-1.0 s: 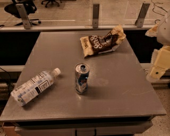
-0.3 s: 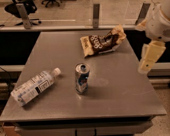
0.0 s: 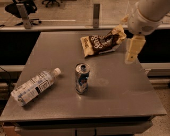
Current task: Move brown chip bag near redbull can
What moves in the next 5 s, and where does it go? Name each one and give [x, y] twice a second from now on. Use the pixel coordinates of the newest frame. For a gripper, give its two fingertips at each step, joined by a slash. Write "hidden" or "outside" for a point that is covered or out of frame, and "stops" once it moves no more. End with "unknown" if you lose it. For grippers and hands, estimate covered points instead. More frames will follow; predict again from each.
brown chip bag: [103, 43] [103, 43] [103, 43] [103, 43] [103, 44] [104, 43] [107, 41] [109, 41] [110, 47] [113, 54] [116, 59]
robot gripper: [129, 62]/[121, 21] [116, 56]/[108, 20] [108, 52]/[100, 21] [108, 53]/[101, 27] [107, 52]/[103, 37] [108, 48]/[105, 40] [109, 44]/[107, 40] [110, 44]/[109, 39] [109, 50]/[109, 45] [112, 56]/[112, 51] [115, 62]/[114, 56]

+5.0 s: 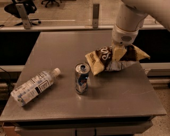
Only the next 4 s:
brown chip bag: [116, 59] [116, 62] [116, 65] [116, 68] [116, 69] [115, 69] [114, 71] [114, 74] [114, 74]
robot gripper: [115, 62]/[114, 56] [115, 65]/[114, 59] [116, 68]/[114, 62] [115, 71]/[114, 65] [114, 71]/[113, 65] [114, 72]/[112, 63] [113, 76]/[110, 59] [116, 81]/[108, 50] [118, 82]/[109, 46]

